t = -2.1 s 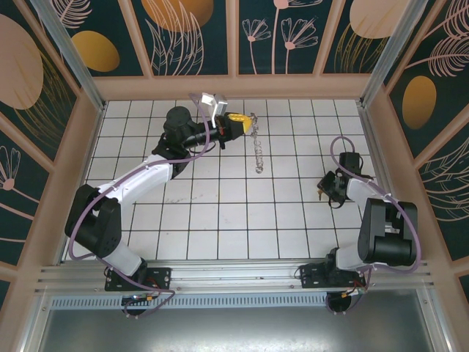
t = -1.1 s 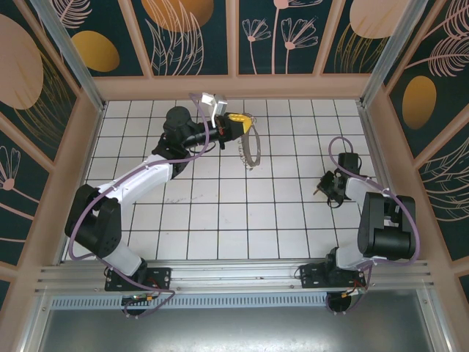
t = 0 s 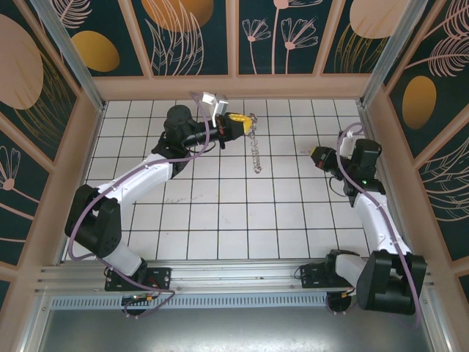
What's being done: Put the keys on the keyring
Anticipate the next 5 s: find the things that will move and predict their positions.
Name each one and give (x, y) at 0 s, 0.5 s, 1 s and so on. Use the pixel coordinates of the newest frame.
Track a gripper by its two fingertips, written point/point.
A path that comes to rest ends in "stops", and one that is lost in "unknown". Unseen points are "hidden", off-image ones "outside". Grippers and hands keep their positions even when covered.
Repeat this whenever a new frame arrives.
large metal keyring with small rings: (254, 143) (250, 136) (251, 132) (252, 134) (254, 136) (254, 138) (254, 139) (257, 139) (255, 140) stops
key with purple tag: (306, 152) (288, 142) (272, 136) (264, 130) (259, 126) (257, 125) (255, 124) (259, 124) (270, 123) (271, 123) (263, 126)
robot's left gripper: (250, 121)/(250, 121) (251, 113)/(251, 113) (252, 109)/(252, 109) (251, 113)/(252, 113) (252, 115)/(252, 115) stops
robot's right gripper: (312, 151)/(312, 151) (290, 134)/(290, 134) (277, 127)/(277, 127) (270, 121)/(270, 121) (261, 117)/(261, 117) (259, 112)/(259, 112) (259, 112)/(259, 112) (264, 118)/(264, 118) (283, 113)/(283, 113) (277, 115)/(277, 115) (265, 120)/(265, 120)

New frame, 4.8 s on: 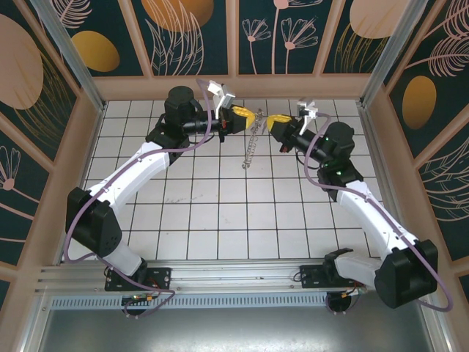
key with purple tag: (264, 126) (262, 126) (260, 126) (259, 126) stops
robot's right gripper: (269, 118)/(269, 118) (262, 118)/(262, 118) (262, 117)/(262, 117) (269, 116)/(269, 116) (264, 118)/(264, 118) (261, 119)/(261, 119) (259, 120)/(259, 120) (258, 118)/(258, 118) (261, 116)/(261, 116) (263, 120)/(263, 120) (266, 121)/(266, 121)

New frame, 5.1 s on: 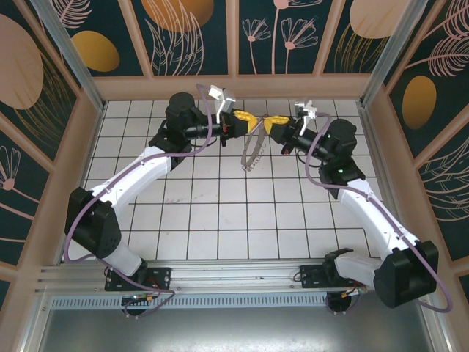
large metal keyring with small rings: (254, 143) (254, 141) (254, 138) (254, 140) (257, 142) (255, 139) (252, 136) (254, 136) (261, 136) stops
robot's left gripper: (254, 120)/(255, 120) (254, 118)/(255, 118) (254, 117)/(254, 117) (254, 117)/(254, 117) (255, 118)/(255, 118) (255, 119)/(255, 119) (254, 118)/(254, 118) (249, 108)/(253, 118) (247, 110)/(252, 121) (254, 111)/(257, 118) (255, 112)/(257, 116)
robot's right gripper: (267, 120)/(267, 120) (267, 118)/(267, 118) (267, 115)/(269, 114) (275, 113)/(281, 110) (269, 119)/(274, 112) (262, 122)/(265, 115) (259, 118)/(259, 118) (261, 119)/(261, 119) (264, 123)/(264, 123) (268, 120)/(268, 120) (268, 119)/(268, 119)

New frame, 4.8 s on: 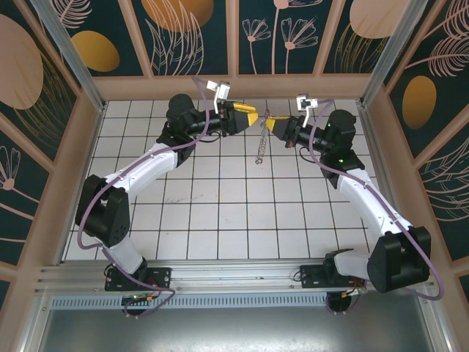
robot's left gripper: (254, 110)/(256, 115) (256, 113)/(257, 117) (256, 114)/(257, 117) (256, 115)/(257, 117) (256, 115)/(257, 117) (257, 116)/(258, 118) (258, 119)/(259, 119) stops

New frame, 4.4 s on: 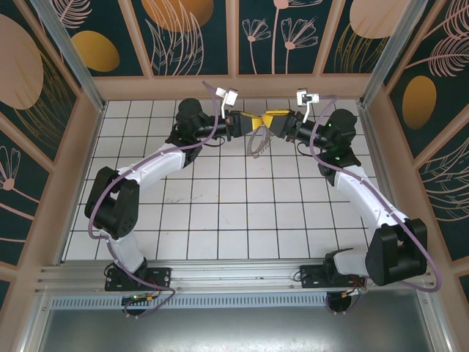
large metal keyring with small rings: (259, 136) (259, 137) (258, 138) (258, 136) (257, 129) (256, 122) (254, 124) (252, 128) (251, 130) (253, 130) (256, 133)
key with purple tag: (265, 127) (263, 128) (261, 129) (259, 127) (257, 120) (255, 114) (254, 114) (253, 117) (252, 118) (252, 118) (255, 121)
robot's left gripper: (260, 121)/(260, 121) (260, 121)/(260, 121) (260, 121)/(260, 121) (256, 116)/(259, 120) (246, 93)/(252, 103) (245, 97)/(249, 104) (248, 103)/(250, 109) (250, 105)/(251, 108) (249, 105)/(250, 107) (250, 106)/(250, 106) (253, 109)/(253, 109)
robot's right gripper: (264, 116)/(266, 114) (266, 122)/(268, 120) (263, 124)/(264, 122) (264, 124)/(264, 124) (266, 116)/(266, 116) (256, 105)/(256, 105) (253, 108)/(253, 108) (253, 108)/(253, 108) (252, 109)/(252, 109) (252, 108)/(252, 108) (254, 113)/(254, 111)

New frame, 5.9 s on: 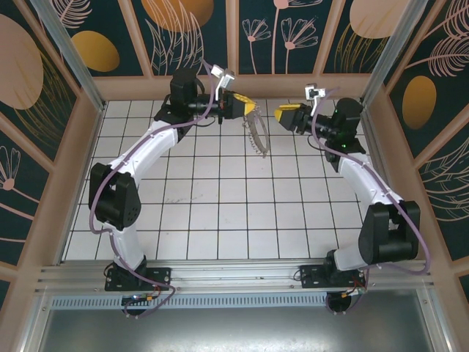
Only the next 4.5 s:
key with purple tag: (256, 116) (254, 114) (256, 114) (256, 112) (255, 108) (255, 105) (256, 113) stops
robot's right gripper: (275, 111)/(279, 108) (254, 125)/(260, 122) (270, 115)/(277, 112) (258, 120)/(266, 116) (253, 111)/(258, 107) (252, 112)/(252, 112) (254, 124)/(259, 120) (276, 99)/(281, 96) (259, 104)/(261, 101) (257, 107)/(259, 104)

